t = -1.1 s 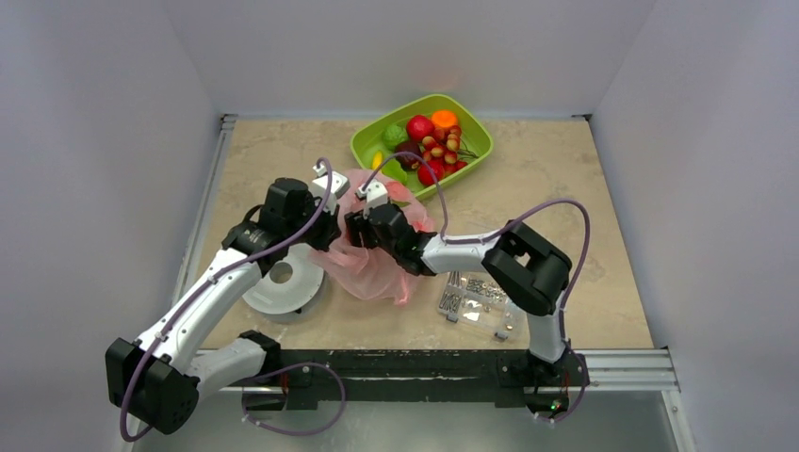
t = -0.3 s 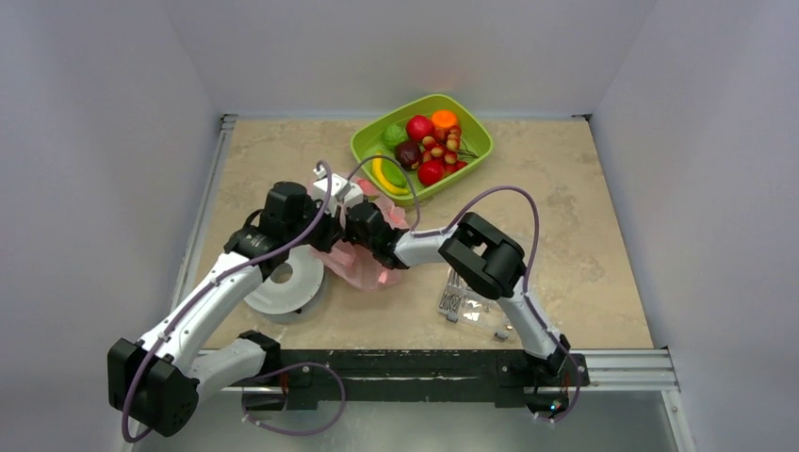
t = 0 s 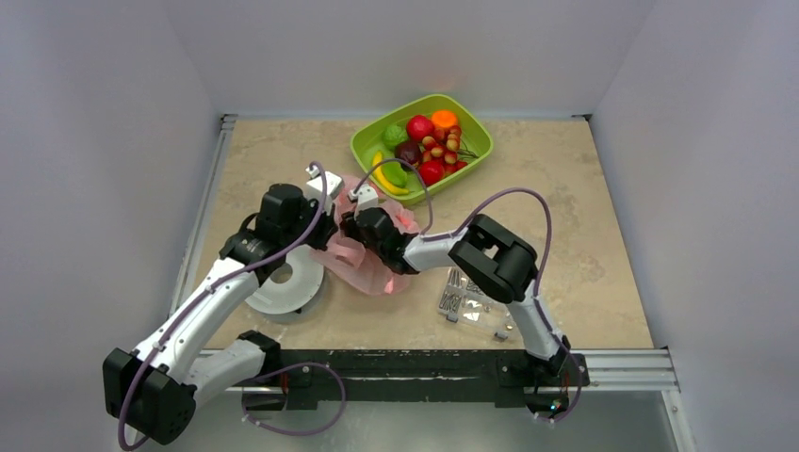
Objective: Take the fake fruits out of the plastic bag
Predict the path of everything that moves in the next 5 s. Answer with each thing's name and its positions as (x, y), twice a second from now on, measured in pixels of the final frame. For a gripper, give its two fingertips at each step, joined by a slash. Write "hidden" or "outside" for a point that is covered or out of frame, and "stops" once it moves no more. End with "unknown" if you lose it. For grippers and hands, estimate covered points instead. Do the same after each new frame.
pink plastic bag: (366, 237) (361, 235) (362, 234) (362, 235) (362, 235) (355, 230) (329, 207) (308, 191) stops
small dark red fake fruit: hidden (351, 226) hidden hidden hidden (358, 225) (394, 152) (389, 134) (384, 144) stops
robot's left gripper: (337, 228)/(337, 228) (325, 226)/(325, 226) (329, 232)/(329, 232) (336, 238)/(336, 238) (335, 237)/(335, 237) (315, 223)/(315, 223) (289, 174)/(289, 174) (254, 163)/(279, 160) (245, 165)/(281, 161) (274, 196)/(304, 200) (277, 225)/(305, 234)
robot's right gripper: (345, 230)/(356, 226) (363, 219)/(366, 217) (348, 231)/(365, 222) (335, 223)/(355, 214) (340, 220)/(351, 215) (355, 230)/(365, 224) (387, 159)/(399, 156) (385, 136)/(396, 134) (376, 145)/(392, 142) (391, 161)/(419, 157) (462, 179)/(500, 171)

